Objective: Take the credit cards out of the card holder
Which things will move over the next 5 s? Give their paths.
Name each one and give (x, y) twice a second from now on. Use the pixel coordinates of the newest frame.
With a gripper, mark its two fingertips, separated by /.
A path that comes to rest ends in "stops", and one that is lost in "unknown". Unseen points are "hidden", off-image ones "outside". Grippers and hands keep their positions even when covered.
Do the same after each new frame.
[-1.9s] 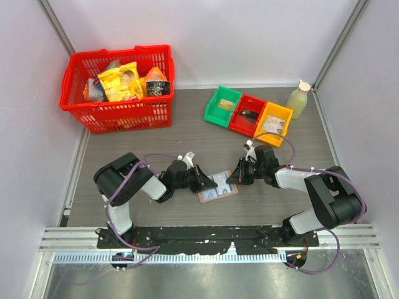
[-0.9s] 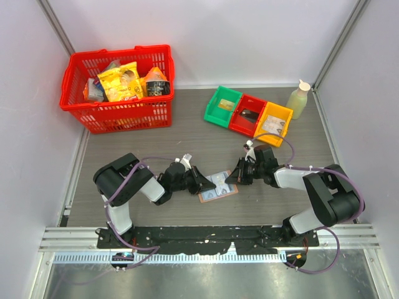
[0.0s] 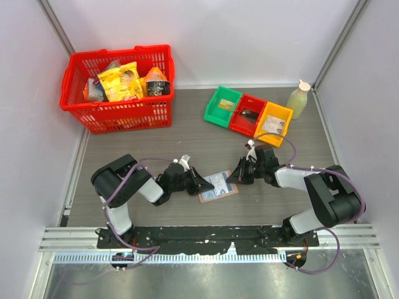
robot's left gripper: (213, 186)/(213, 186) (214, 186)/(214, 186) (213, 186)/(213, 186) (213, 186)/(213, 186) (212, 186)/(212, 186) (211, 186)/(214, 184) (212, 184)/(216, 181) (217, 183)/(220, 180) (217, 182)/(219, 181) (217, 182)/(218, 181) (219, 183)/(221, 181)

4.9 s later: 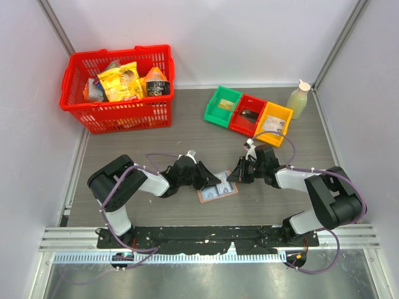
robot's left gripper: (218, 183)/(221, 181) (219, 183)/(219, 183) (216, 185)/(216, 185) (215, 186)/(216, 186) (217, 185)/(218, 185) (215, 187)/(215, 187) stops

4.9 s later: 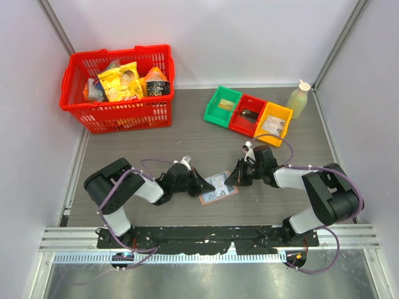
white credit card: (219, 185) (219, 186) (219, 186) (220, 185) (220, 185) (219, 185) (218, 186) (216, 187) (209, 188) (203, 170) (204, 148)
robot's left gripper: (214, 188)/(214, 188) (212, 189)/(213, 187) (215, 188)/(217, 186) (217, 189)/(218, 188) (218, 189)/(218, 188) (217, 190)/(217, 190) (213, 192)/(213, 192) (213, 191)/(215, 188) (207, 191)/(207, 191) (200, 176)/(200, 176) (204, 153)/(204, 153)
robot's right gripper: (226, 183)/(227, 183) (227, 183)/(227, 183) (227, 183)/(227, 183) (227, 183)/(227, 183) (227, 183)/(227, 183) (227, 183)/(227, 183) (226, 183)/(226, 183) (226, 183)/(226, 183) (226, 183)/(226, 183) (226, 169)/(235, 173) (206, 158)/(211, 160)

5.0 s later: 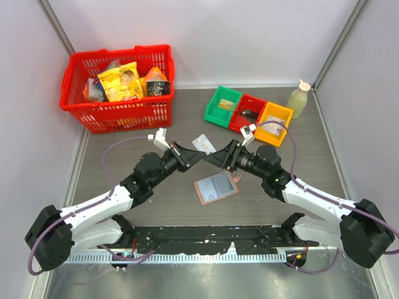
white credit card: (204, 146) (204, 145) (233, 134) (272, 125) stops
robot's left gripper: (205, 153)/(205, 153) (204, 150)/(205, 149) (180, 154)/(188, 146) (154, 157)/(172, 152) (147, 160)/(167, 158) (152, 162)/(171, 161) (160, 171)/(177, 167) (174, 185)/(191, 181) (182, 191)/(194, 187) (187, 190)/(197, 186) (190, 190)/(199, 187)
robot's right gripper: (205, 157)/(210, 159) (207, 149)/(208, 149) (235, 137)/(235, 137) (276, 128)/(276, 128) (271, 123)/(272, 123) (272, 126)/(274, 127) (276, 117)/(285, 120) (226, 155)/(240, 150) (207, 189)/(219, 181) (205, 196)/(216, 188) (209, 194)/(215, 190)

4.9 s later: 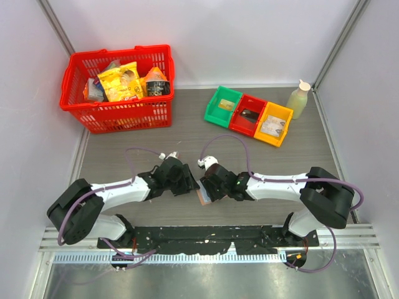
robot's left gripper: (190, 190)/(199, 187) (193, 191)/(198, 189) (191, 185)/(195, 184) (196, 185)/(200, 183) (196, 184)/(201, 182) (198, 182)/(202, 180) (199, 181)/(205, 179) (197, 183)/(203, 181) (200, 184)/(205, 182) (203, 184)/(203, 184) (211, 179)/(211, 179)
robot's right gripper: (208, 194)/(215, 190) (209, 191)/(213, 189) (211, 190)/(213, 190) (211, 190)/(211, 190) (211, 190)/(211, 190) (211, 190)/(211, 190) (211, 190)/(211, 190) (211, 190)/(211, 190) (211, 190)/(211, 190) (212, 190)/(214, 189) (225, 182)/(231, 181)

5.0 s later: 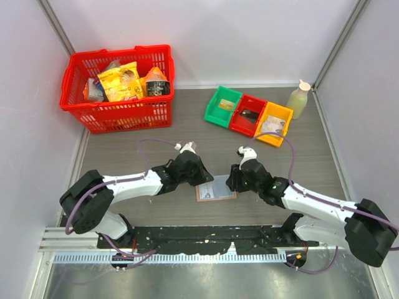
robot's left gripper: (212, 178)/(213, 178) (227, 185)/(231, 184) (216, 171)/(224, 169) (193, 176)/(202, 174) (198, 190)/(201, 190) (199, 190)/(200, 190) (199, 190)/(200, 190) (198, 190)/(199, 190) (203, 188)/(204, 188) stops
robot's right gripper: (227, 182)/(233, 181) (234, 174)/(241, 173) (224, 179)/(231, 177) (212, 182)/(216, 182) (216, 186)/(218, 187) (215, 187)/(216, 188) (213, 188)/(213, 188) (214, 188)/(215, 188) (214, 189)/(214, 189) (212, 187)/(214, 188) (209, 184)/(211, 185)

